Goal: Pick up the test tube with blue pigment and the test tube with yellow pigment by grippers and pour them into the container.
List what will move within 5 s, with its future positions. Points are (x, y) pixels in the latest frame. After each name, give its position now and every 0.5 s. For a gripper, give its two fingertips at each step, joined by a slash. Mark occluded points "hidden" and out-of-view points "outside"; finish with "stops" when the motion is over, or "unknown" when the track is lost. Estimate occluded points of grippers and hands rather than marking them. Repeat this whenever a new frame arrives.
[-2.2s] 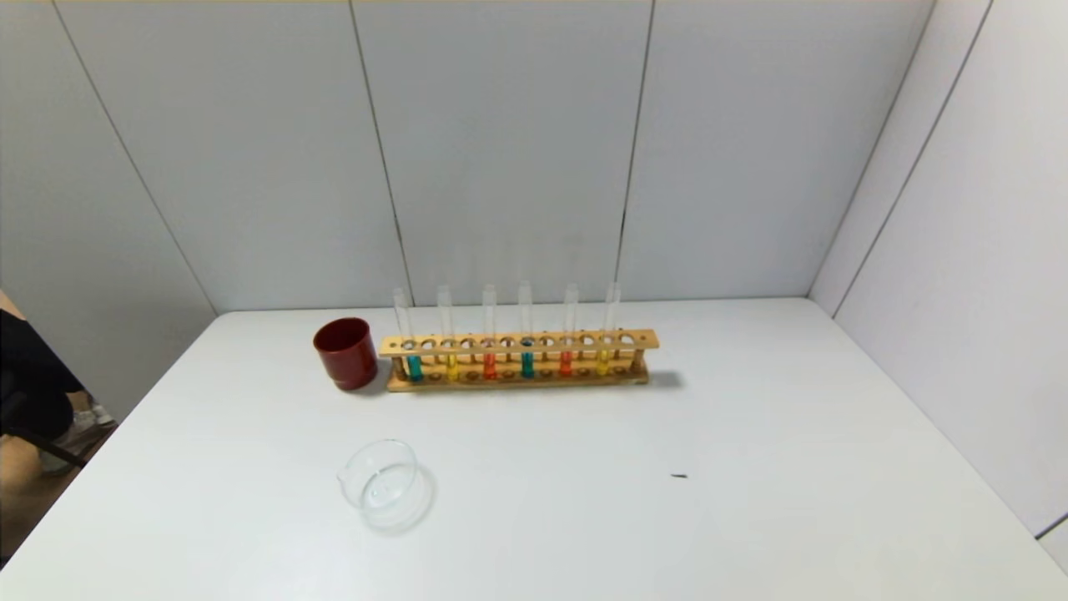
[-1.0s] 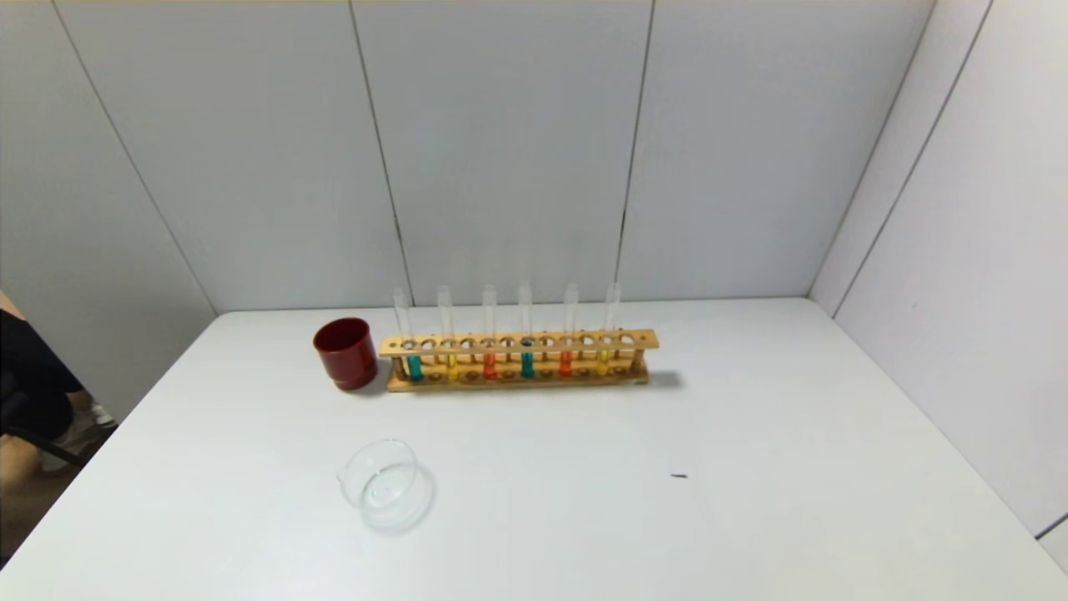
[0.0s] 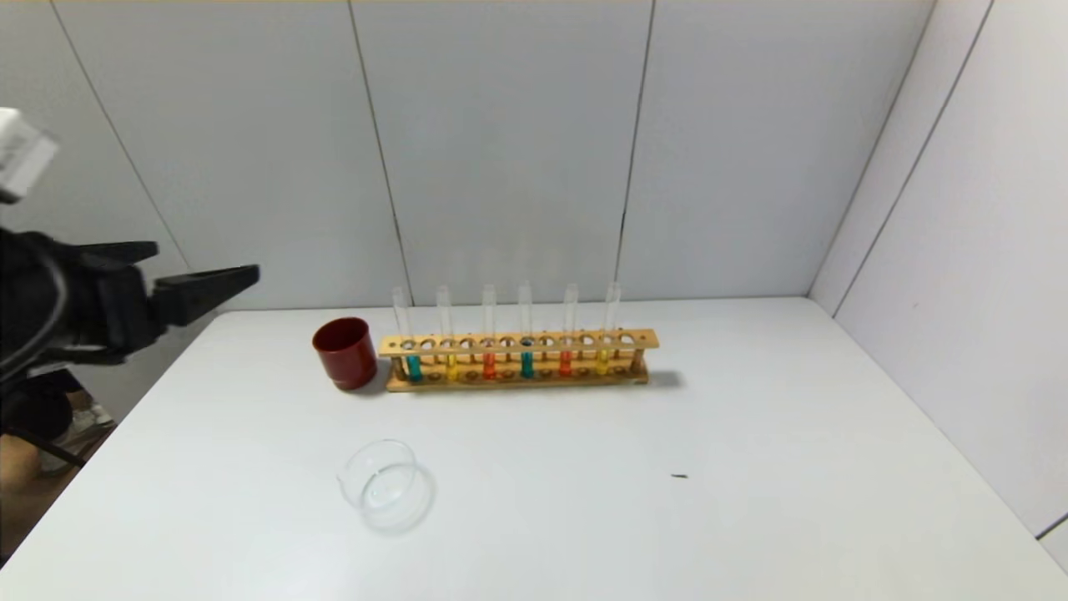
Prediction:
test tube with blue pigment: (407, 334) (407, 334) (407, 334) (407, 334) (407, 334) (407, 334) (407, 334) (406, 331) (400, 314) (353, 321) (305, 328)
robot's left gripper: (171, 237)/(262, 253) (322, 250)/(387, 255) (359, 286)/(418, 291) (371, 299)/(428, 305) (384, 305)/(440, 312) (379, 306)/(436, 313) (386, 308)/(426, 313) (401, 308)/(410, 309) (394, 279)/(403, 280) (355, 232)/(365, 234) (296, 290)/(307, 295)

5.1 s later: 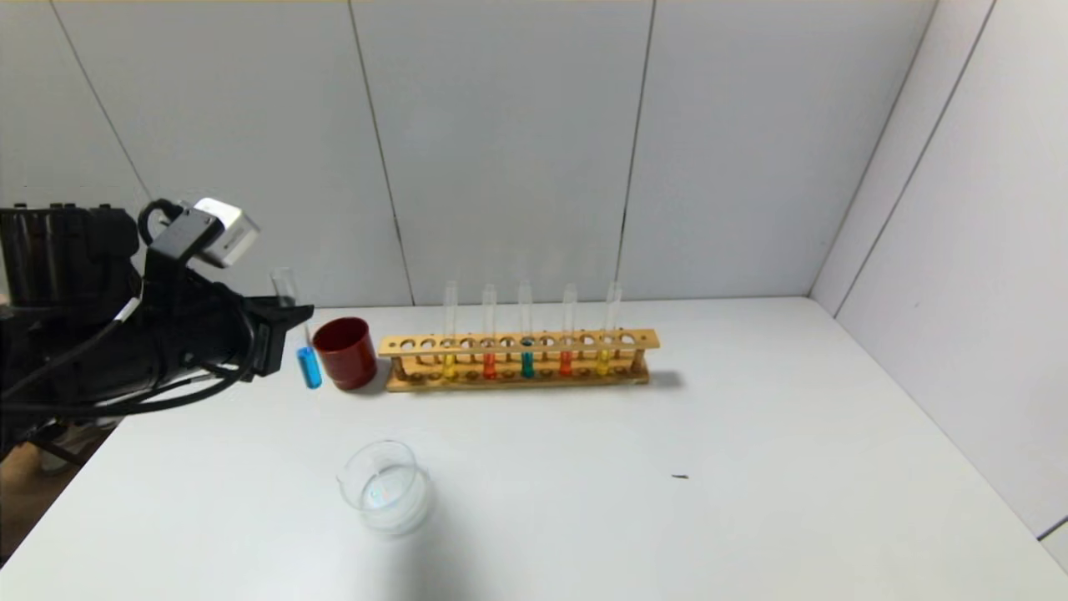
test tube with blue pigment: (299, 329) (276, 383) (278, 378) (299, 354) (315, 371) (316, 384) (314, 386) (325, 380) (333, 374) (337, 369) (340, 364)
robot's left gripper: (290, 305)/(302, 310) (279, 359)/(290, 368) (286, 370)/(293, 382) (314, 340)/(320, 353) (326, 365)/(331, 378) (329, 381)/(331, 394) (322, 385)/(323, 398) (337, 376)/(337, 387) (343, 377)/(343, 388) (347, 370)/(346, 380) (353, 368)/(351, 378)

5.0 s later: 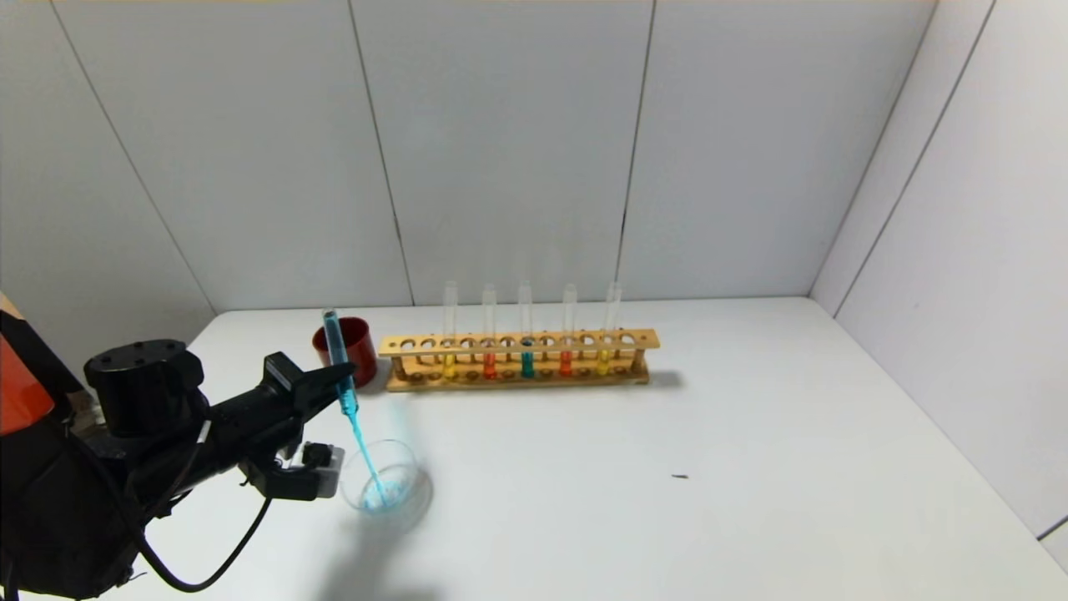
test tube with blue pigment: (340, 364) (343, 361) (345, 358) (343, 356) (343, 353) (334, 348) (320, 341) (304, 326) (285, 292) (267, 258) (282, 260)
robot's left gripper: (353, 368)/(351, 378) (358, 367)/(356, 376) (358, 364)/(356, 373) (354, 364)/(351, 372) (354, 365)/(350, 372) (358, 373)/(354, 379) (352, 368)/(347, 374) (299, 319)/(302, 330) (243, 221)/(256, 230) (247, 214)/(261, 216) (270, 231)/(281, 231)

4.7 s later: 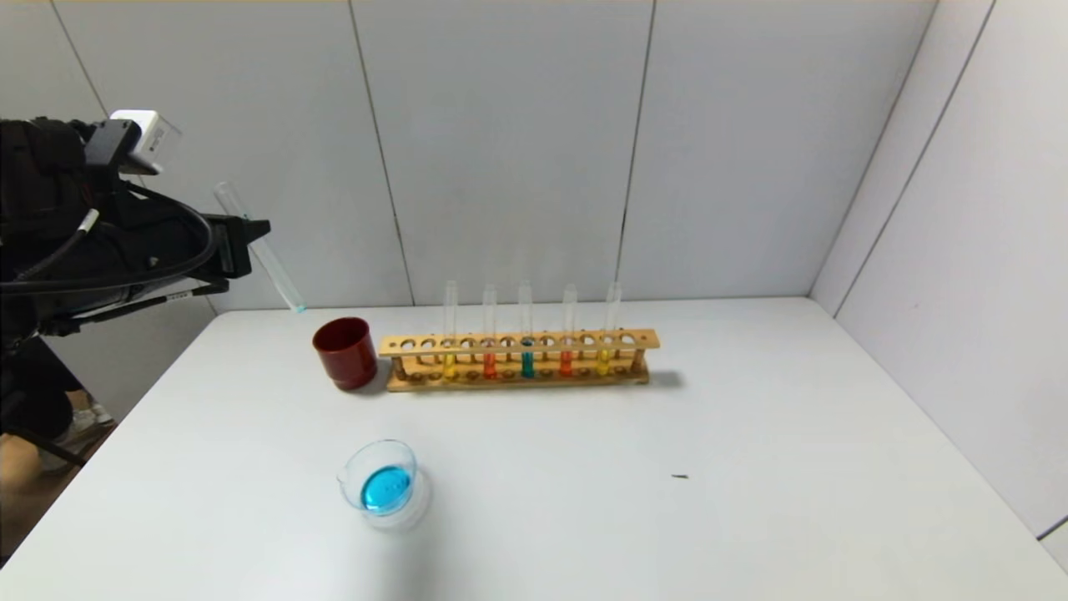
test tube with blue pigment: (260, 247) (293, 266) (317, 292) (330, 315) (336, 326) stops
robot's left gripper: (249, 218)/(262, 219) (283, 238)/(293, 238) (310, 262)/(320, 263) (325, 285)/(333, 286) (329, 297)/(338, 298) (318, 297)/(351, 300) (296, 275)/(355, 280) (332, 255)/(392, 261) (381, 278)/(438, 287) (410, 281)/(466, 293) (422, 289)/(470, 302)

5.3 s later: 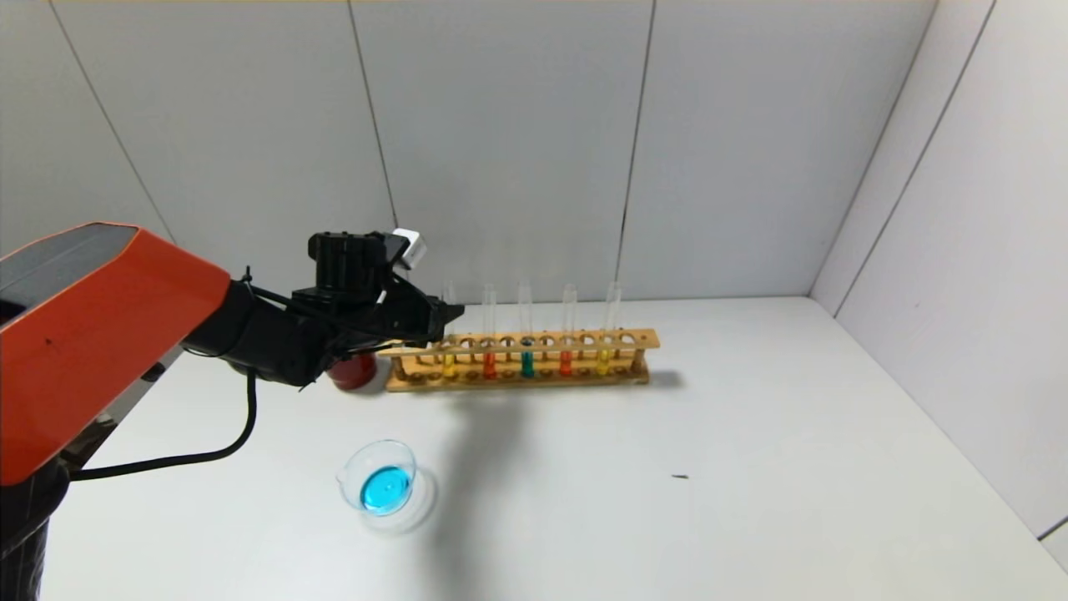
test tube with yellow pigment: (451, 332) (448, 330) (440, 312) (417, 269) (365, 253) (278, 289) (288, 312) (298, 335) (309, 356) (318, 360) (307, 363)
robot's left gripper: (440, 295)/(462, 302) (451, 300)/(460, 303) (444, 279)/(453, 282) (426, 223)/(436, 227) (373, 227)/(384, 235) (293, 257)/(302, 269) (316, 270)/(323, 283) (317, 320)/(325, 333) (331, 344)/(335, 357) (350, 353)/(352, 366) (329, 360)/(329, 372)

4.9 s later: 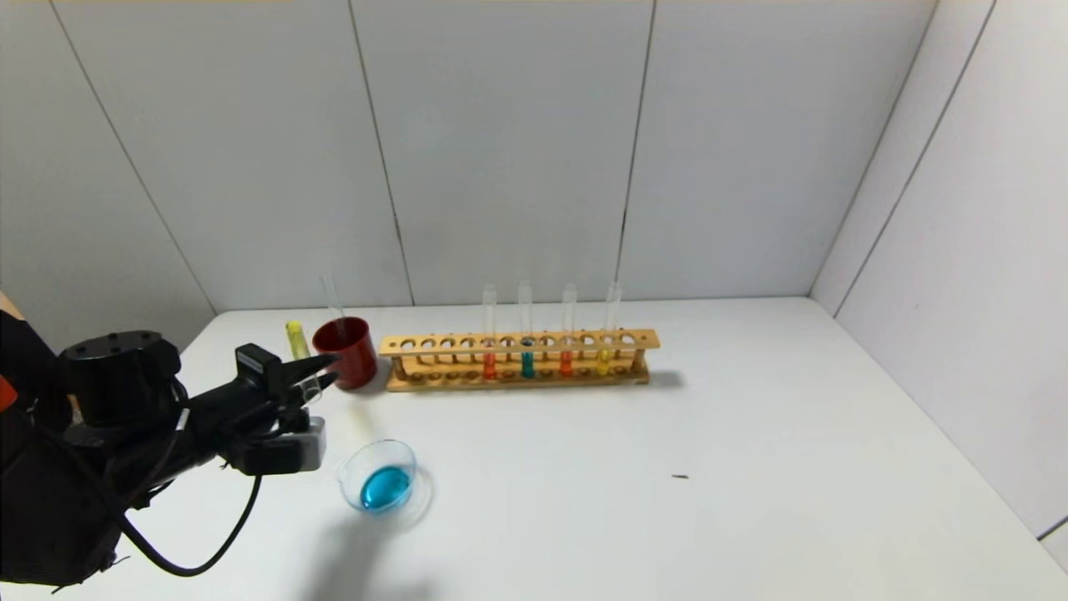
test tube with yellow pigment: (304, 362) (318, 364) (326, 363) (333, 361) (339, 361) (342, 361) (345, 361) stops
robot's left gripper: (330, 360)/(331, 372) (344, 363)/(344, 375) (360, 363)/(359, 374) (362, 366)/(361, 376) (362, 364)/(360, 375) (368, 366)/(366, 376) (370, 369)/(367, 379) (370, 369)/(368, 379) (374, 371)/(371, 380) (374, 363)/(371, 372) (382, 366)/(379, 375)

